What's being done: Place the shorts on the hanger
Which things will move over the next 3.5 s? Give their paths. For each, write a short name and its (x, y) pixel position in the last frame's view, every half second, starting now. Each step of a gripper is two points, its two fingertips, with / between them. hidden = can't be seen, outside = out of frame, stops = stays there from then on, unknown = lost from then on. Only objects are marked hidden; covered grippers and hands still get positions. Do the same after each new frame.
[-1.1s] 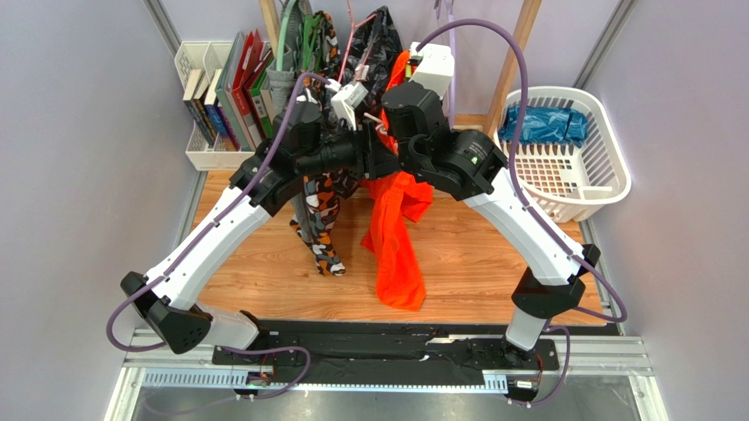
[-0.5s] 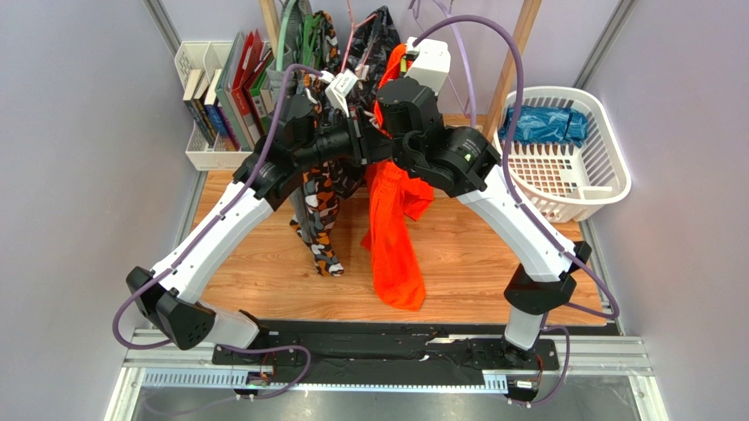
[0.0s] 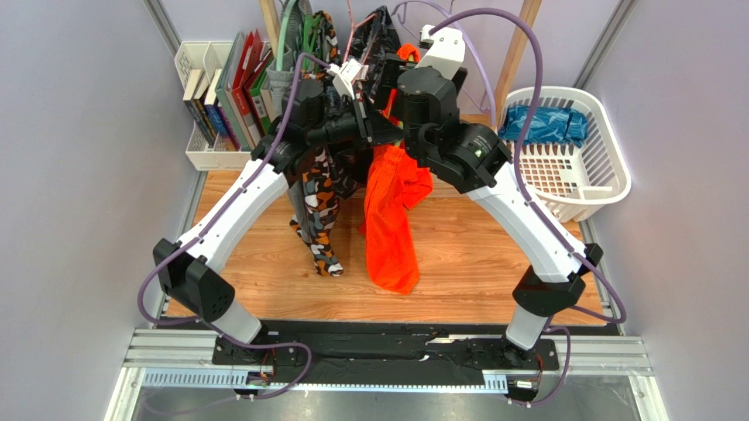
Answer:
orange shorts: (394, 178) (397, 150) (393, 125) (388, 122) (386, 123) (385, 126) (379, 129) (378, 129)
lime green hanger: (401, 98) (404, 60) (398, 31) (386, 21) (378, 20) (377, 25) stops
lavender hanger: (446, 49) (448, 51) (453, 56) (450, 57) (446, 58) (445, 60) (444, 62) (440, 63)
dark patterned shorts: (369, 99) (373, 106) stops
robot's left gripper: (408, 134)/(408, 134) (409, 95)/(409, 95) (406, 57)/(406, 57) (396, 44)/(396, 44) (388, 37)/(388, 36) (369, 49)/(374, 29) (337, 66)/(358, 56) (271, 127)/(304, 157)
robot's right gripper: (391, 80)/(431, 88) (467, 45)/(518, 59) (499, 26)/(550, 45) (501, 29)/(550, 49) (499, 28)/(548, 48) (493, 35)/(542, 53) (512, 56)/(563, 70) (528, 140)/(584, 131)

